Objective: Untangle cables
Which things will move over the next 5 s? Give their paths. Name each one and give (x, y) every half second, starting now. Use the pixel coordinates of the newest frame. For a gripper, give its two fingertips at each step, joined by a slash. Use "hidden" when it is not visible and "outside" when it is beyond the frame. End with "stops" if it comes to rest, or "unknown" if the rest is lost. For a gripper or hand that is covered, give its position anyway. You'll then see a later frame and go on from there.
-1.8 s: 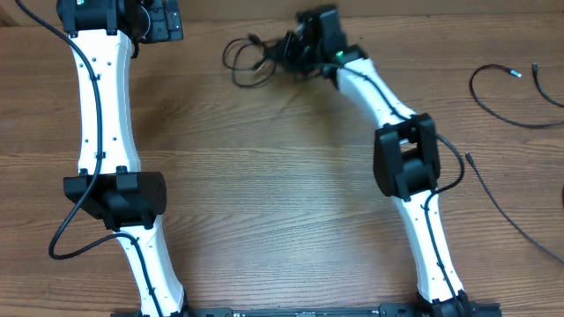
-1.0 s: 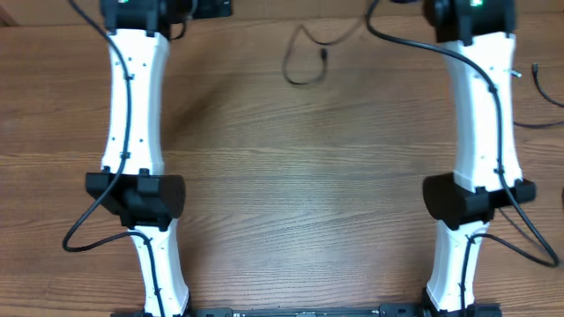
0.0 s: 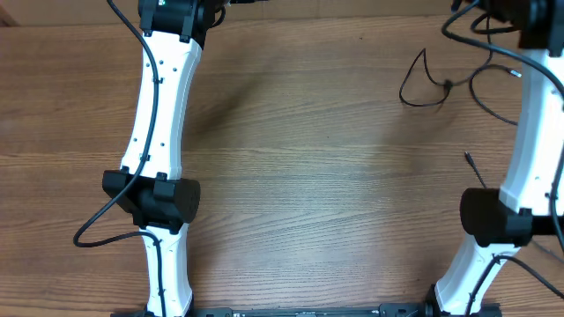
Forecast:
thin black looped cable: (442, 76) (417, 92) (421, 99) (422, 101) stops
robot's right gripper: outside (418, 59)/(418, 59) (407, 105)/(407, 105) (398, 106)/(414, 112) (389, 108)/(425, 123) (437, 69)/(489, 81) (484, 130)/(543, 154) (441, 152)/(486, 172) (446, 124)/(492, 143) (446, 117)/(493, 133) (431, 119)/(480, 123)

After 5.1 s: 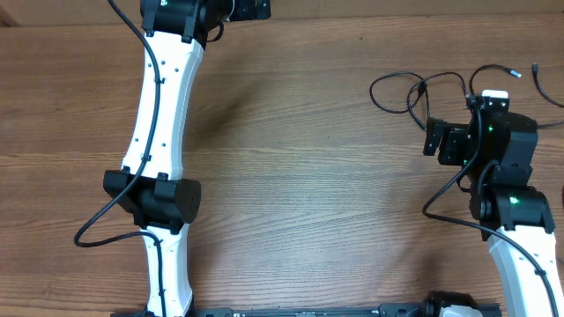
robot's right gripper: (430, 122)/(479, 124) (432, 120)/(482, 124) (451, 127)/(506, 133) (438, 152)/(488, 152) (434, 158)/(487, 155) (433, 161)/(483, 161) (429, 168)/(477, 171) (423, 174)/(471, 176) stops

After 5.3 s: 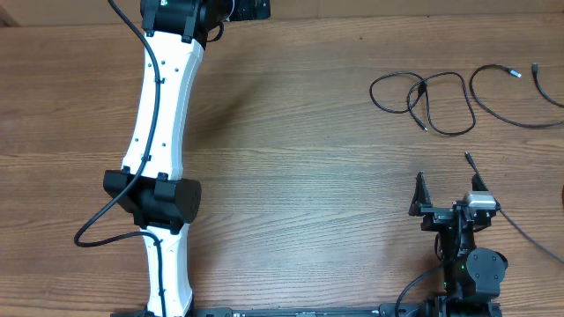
robot's left gripper: outside (222, 3)/outside outside outside/(168, 1) (29, 75)/(129, 93) (119, 133)/(184, 139) (147, 160)/(200, 164) (139, 171)/(194, 173) (152, 180)/(201, 182) (156, 186)/(203, 186) (155, 185)/(203, 187)

